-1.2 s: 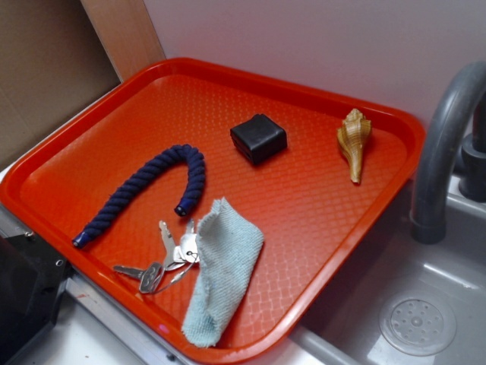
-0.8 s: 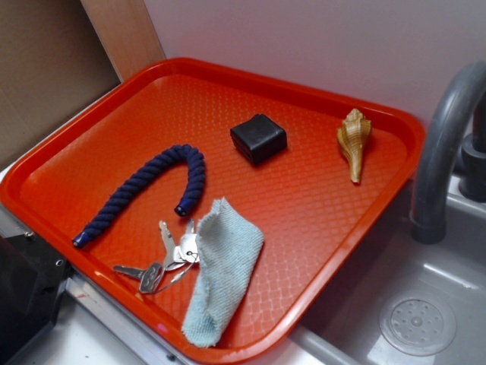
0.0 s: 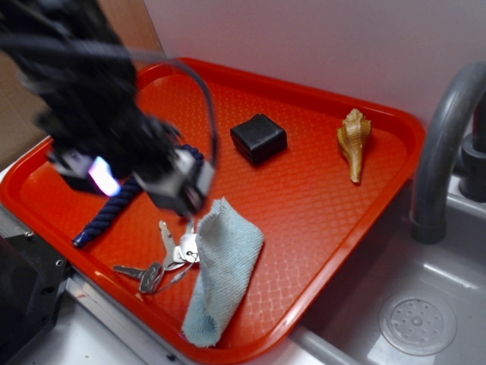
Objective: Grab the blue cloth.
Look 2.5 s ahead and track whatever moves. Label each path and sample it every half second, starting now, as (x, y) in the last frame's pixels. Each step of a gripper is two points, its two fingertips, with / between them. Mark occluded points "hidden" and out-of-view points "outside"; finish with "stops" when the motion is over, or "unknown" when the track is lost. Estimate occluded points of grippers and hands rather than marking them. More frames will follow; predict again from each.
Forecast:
light blue cloth: (222, 269) (222, 269) (225, 262) (223, 260) (170, 145) (120, 30)
black robot gripper: (95, 186)/(176, 209) (155, 257)/(225, 292) (202, 251)/(251, 284) (225, 248)/(251, 268) (166, 127)/(185, 141) (106, 5)/(121, 17)

